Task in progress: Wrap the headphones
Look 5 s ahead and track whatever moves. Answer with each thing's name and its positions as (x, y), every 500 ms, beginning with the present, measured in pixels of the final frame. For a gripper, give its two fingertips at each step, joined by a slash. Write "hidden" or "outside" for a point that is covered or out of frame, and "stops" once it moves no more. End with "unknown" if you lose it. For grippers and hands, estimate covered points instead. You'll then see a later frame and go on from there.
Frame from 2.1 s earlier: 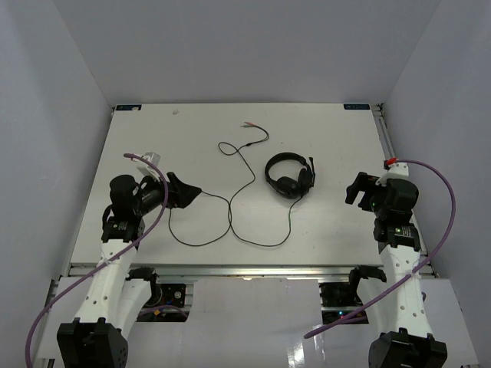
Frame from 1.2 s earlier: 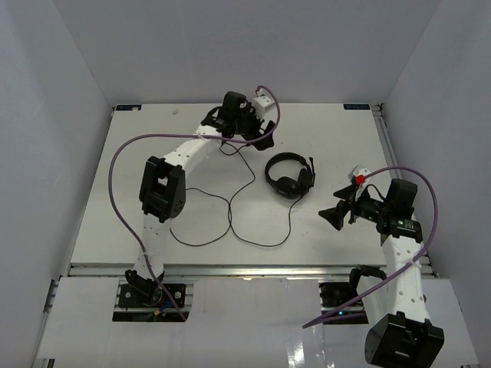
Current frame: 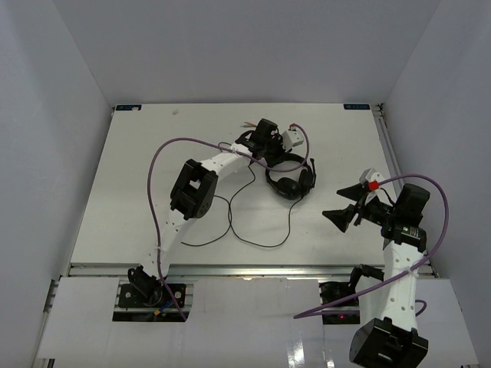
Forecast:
black headphones: (290, 176) (275, 172) (260, 157) (251, 139) (228, 105) (221, 75) (203, 49) (179, 46) (196, 75) (241, 141) (257, 176)
thin black headphone cable: (235, 195) (232, 194) (230, 191) (228, 187) (233, 177) (236, 164) (234, 153) (232, 149) (235, 162) (256, 175) (269, 176)
robot's left gripper: (281, 158)/(283, 162) (266, 162)/(269, 164) (227, 143)/(231, 142) (223, 140)/(226, 139) (214, 126)/(216, 124) (208, 96)/(209, 93) (189, 74)/(190, 71) (165, 76)/(166, 72) (156, 85)/(159, 82) (238, 152)/(241, 152) (226, 154)/(229, 155)
robot's right gripper: (322, 210)/(336, 191) (325, 206)/(339, 190) (305, 192)/(316, 179) (280, 188)/(281, 166) (255, 224)/(251, 213) (246, 213)/(242, 206) (242, 246)/(234, 237) (238, 250)/(237, 248) (236, 205)/(236, 205) (284, 158)/(284, 158) (293, 149)/(293, 148)

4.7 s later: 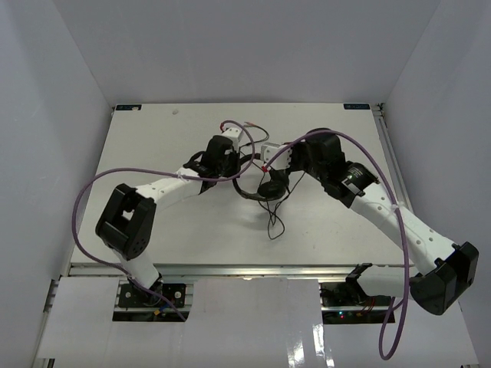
black headphones: (261, 178) (254, 173) (252, 173) (244, 173) (243, 177) (242, 183) (239, 184) (237, 167) (239, 149) (242, 141) (242, 148)
thin black headphone cable: (269, 179) (270, 173) (269, 169) (267, 170) (265, 171) (263, 172) (263, 171) (262, 172) stops
robot's left gripper: (237, 167)/(240, 167) (223, 150)/(227, 151) (231, 158)/(235, 160) (214, 155)/(217, 157) (217, 153)/(221, 155) (225, 153)/(228, 157) (218, 153)/(222, 157) (210, 142)/(214, 145) (205, 112)/(210, 115) (205, 110)/(209, 113) (206, 121)/(210, 122)
robot's right gripper: (295, 143)/(295, 143) (287, 150)/(287, 150) (276, 130)/(276, 130) (275, 139)/(275, 138) (266, 147)/(266, 147) (258, 145)/(258, 144) (258, 146)/(258, 146) (264, 155)/(264, 155) (261, 172)/(261, 172) (273, 160)/(273, 160) (276, 159)/(276, 159)

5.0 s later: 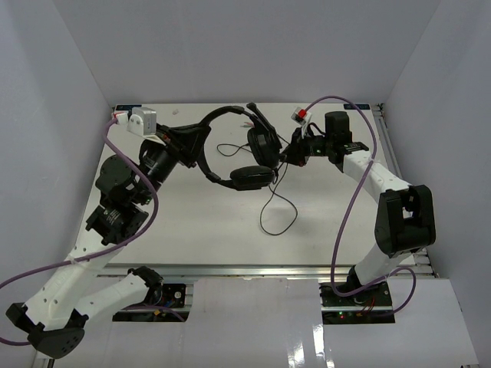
black headphones: (242, 148) (247, 193) (254, 220) (259, 241) (258, 248) (257, 228) (266, 190) (261, 158) (239, 128) (231, 121) (226, 120)
thin black headphone cable: (263, 175) (268, 162) (270, 167) (271, 168) (271, 165) (273, 163) (272, 164) (271, 167) (272, 176) stops
robot's left gripper: (205, 124)/(209, 125) (217, 169)/(220, 170) (239, 204)/(242, 206) (249, 218)/(251, 221) (249, 216)/(251, 219) (239, 197)/(242, 200) (246, 156)/(250, 159) (245, 128)/(249, 130) (200, 114)/(204, 115) (193, 118)/(197, 118) (189, 119)/(193, 118)
robot's right gripper: (277, 158)/(277, 158) (280, 137)/(280, 137) (272, 116)/(272, 116) (273, 120)/(273, 120) (276, 129)/(277, 129) (279, 123)/(279, 123) (279, 153)/(279, 153) (272, 159)/(284, 143) (277, 163)/(279, 137) (274, 167)/(269, 137) (263, 157)/(267, 128)

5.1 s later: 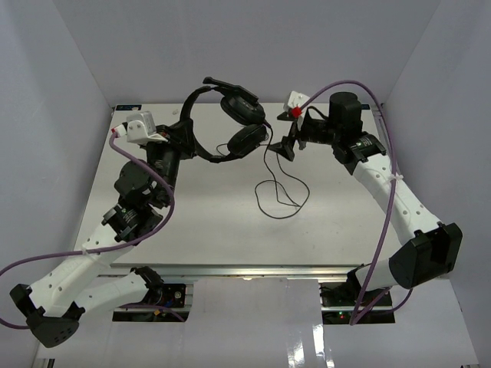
black headphones: (226, 120) (214, 123) (213, 118) (213, 89) (207, 69) (226, 94) (238, 139) (247, 166) (249, 180) (249, 188) (253, 183)
thin black headphone cable: (272, 173) (271, 172) (269, 167) (263, 157) (261, 151) (265, 159) (268, 163) (267, 167) stops
robot's left gripper: (186, 119)/(190, 118) (175, 128)/(179, 126) (178, 127)/(181, 125) (186, 112)/(188, 108) (179, 88)/(182, 84) (195, 107)/(199, 105) (205, 133)/(209, 133) (227, 142)/(231, 144) (227, 151)/(230, 154) (231, 157)/(234, 161) (232, 149)/(235, 152)
robot's right gripper: (267, 146)/(277, 118) (267, 160)/(269, 137) (246, 187)/(241, 162) (239, 205)/(237, 189) (242, 186)/(242, 184) (275, 170)/(276, 169) (295, 141)/(295, 140) (278, 131)/(278, 130) (279, 125)/(279, 123) (267, 134)/(268, 132) (265, 149)/(266, 146)

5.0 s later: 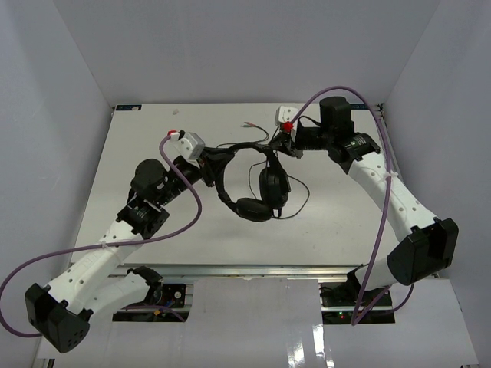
black headphones: (253, 182) (268, 152) (270, 116) (258, 74) (216, 39) (188, 47) (204, 118) (229, 148) (233, 137) (241, 137) (248, 178)
thin black headphone cable: (267, 170) (265, 171) (265, 163) (257, 146) (246, 129) (233, 130) (241, 150) (253, 147) (254, 149) (255, 146) (258, 159)
robot's left gripper: (231, 150)/(234, 153) (242, 130)/(245, 132) (243, 102)/(246, 103) (231, 75)/(234, 75) (179, 45)/(183, 43) (147, 52)/(151, 49) (167, 110)/(171, 109) (195, 138)/(199, 138) (203, 142)/(207, 143) (211, 126)/(215, 126) (220, 168)/(224, 169)
robot's right gripper: (267, 146)/(268, 144) (258, 171)/(254, 158) (246, 184)/(239, 174) (230, 187)/(224, 184) (235, 218)/(228, 211) (234, 212)/(234, 210) (245, 173)/(246, 172) (266, 130)/(266, 129) (258, 140)/(258, 139) (256, 140)/(256, 139) (262, 120)/(262, 119)

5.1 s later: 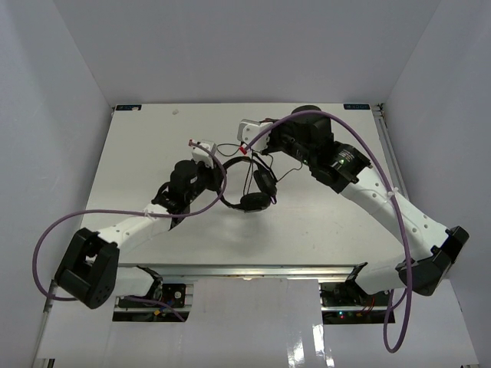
black headphones: (249, 185) (255, 198) (254, 196) (255, 198) (256, 194) (262, 156) (265, 100) (232, 48) (222, 71) (222, 128) (254, 179)
thin black headphone cable: (259, 161) (263, 163) (267, 161) (269, 161) (269, 160) (264, 155) (254, 127) (241, 109) (237, 128) (238, 149) (252, 169)
robot's left gripper: (223, 169)/(227, 171) (235, 175)/(238, 177) (233, 171)/(236, 173) (235, 176)/(238, 178) (235, 172)/(238, 175) (236, 129)/(239, 131) (230, 81)/(233, 82) (187, 45)/(192, 44) (180, 69)/(185, 69) (192, 119)/(196, 120) (232, 166)/(235, 168)
robot's right gripper: (265, 121)/(265, 120) (266, 124)/(266, 122) (286, 124)/(286, 124) (284, 118)/(285, 118) (285, 126)/(285, 125) (261, 149)/(261, 149) (232, 174)/(231, 171) (232, 204)/(232, 202) (232, 201)/(232, 201) (252, 157)/(252, 157) (270, 136)/(270, 136)

